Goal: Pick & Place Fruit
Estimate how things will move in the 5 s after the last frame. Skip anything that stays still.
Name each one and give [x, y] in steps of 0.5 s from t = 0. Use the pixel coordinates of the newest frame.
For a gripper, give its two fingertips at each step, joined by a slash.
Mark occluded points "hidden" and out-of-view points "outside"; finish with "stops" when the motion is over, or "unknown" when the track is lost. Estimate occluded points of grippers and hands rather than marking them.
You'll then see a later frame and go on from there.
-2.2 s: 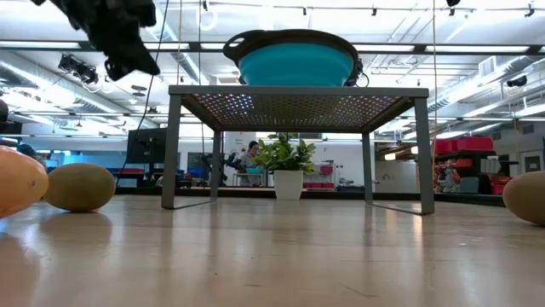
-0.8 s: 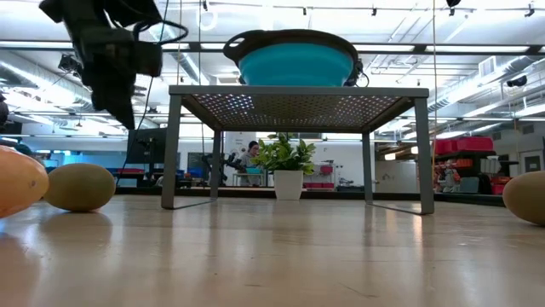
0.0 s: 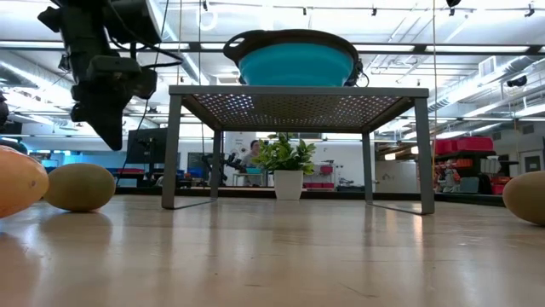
robot's left gripper: [116, 149]/[117, 148] [97, 155]/[109, 149] [97, 156]/[108, 149] [88, 175]/[91, 178] [96, 183]/[94, 188] [98, 184]/[101, 187] [92, 192]/[95, 195] stops

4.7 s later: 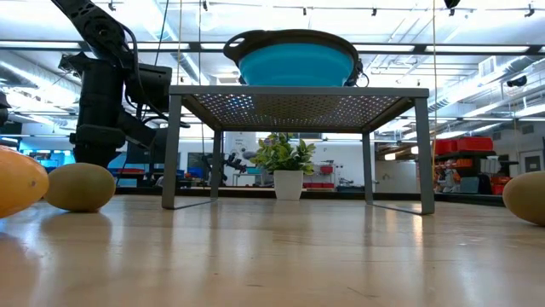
red strawberry: hidden hidden hidden hidden [112, 148] [118, 142] [128, 132] [147, 98] [167, 58] [189, 26] [220, 23]
robot's left gripper: [90, 194]/[92, 195] [90, 194]/[92, 195] [91, 194]/[92, 195] [95, 186]/[96, 187] [108, 166]/[111, 164] [116, 150]/[119, 147] [131, 137]/[132, 130] [133, 128]/[132, 120] [182, 47]/[181, 36] [197, 32]/[196, 20] [247, 16]/[248, 5]

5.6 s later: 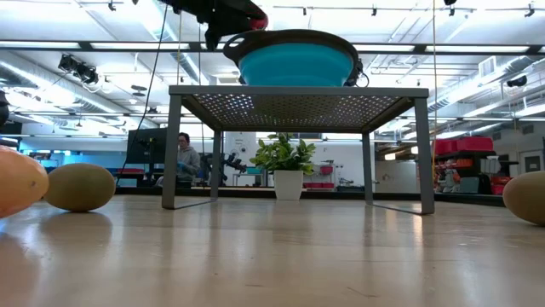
red strawberry: [257, 20] [272, 23] [286, 26] hidden hidden hidden hidden hidden hidden hidden hidden
robot's left gripper: [262, 28]/[264, 17] [286, 27]/[288, 18] [289, 35]/[291, 27] [288, 71]/[291, 63] [289, 70]/[292, 60] [289, 71]/[292, 58] [288, 58]/[291, 46] [286, 36]/[287, 30] [283, 7]/[283, 6] outside outside

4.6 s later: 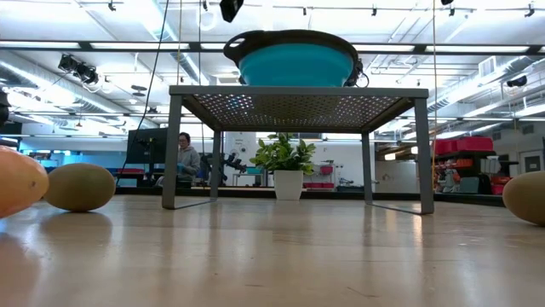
robot's right gripper: outside outside outside outside outside outside/[543, 22] outside outside/[529, 85] outside/[481, 78] outside/[485, 80] outside/[512, 148]

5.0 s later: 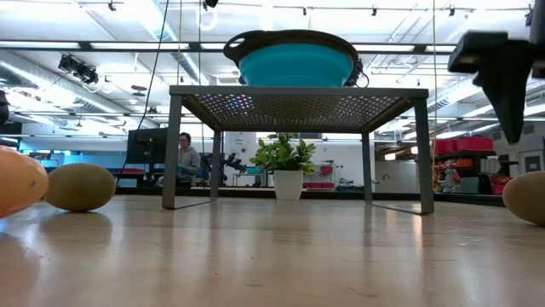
brown kiwi: [537, 198] [533, 198] [536, 198] [539, 198] [541, 197] [541, 193] [540, 189] hidden hidden [528, 115] [484, 75]
robot's right gripper: outside/[512, 145] outside/[490, 170] outside/[499, 188] outside/[504, 199] outside/[510, 207] outside/[516, 209] outside/[512, 202] outside/[517, 178] outside/[539, 142] outside/[495, 138] [497, 79]/[448, 78]

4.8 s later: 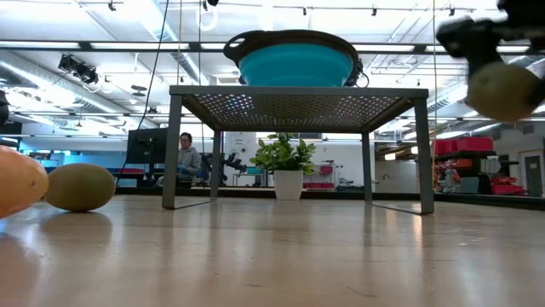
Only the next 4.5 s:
brown kiwi: [504, 92] [445, 42] [391, 2] [359, 0] [345, 1] [324, 0] [318, 5] [314, 18] [312, 19] [295, 21]
robot's right gripper: [527, 108]/[467, 106] [440, 27]/[409, 25] [384, 1]/[373, 0] outside outside/[343, 3] outside outside/[313, 12] [304, 17]/[310, 29] [300, 18]/[307, 32] [287, 19]/[291, 37]

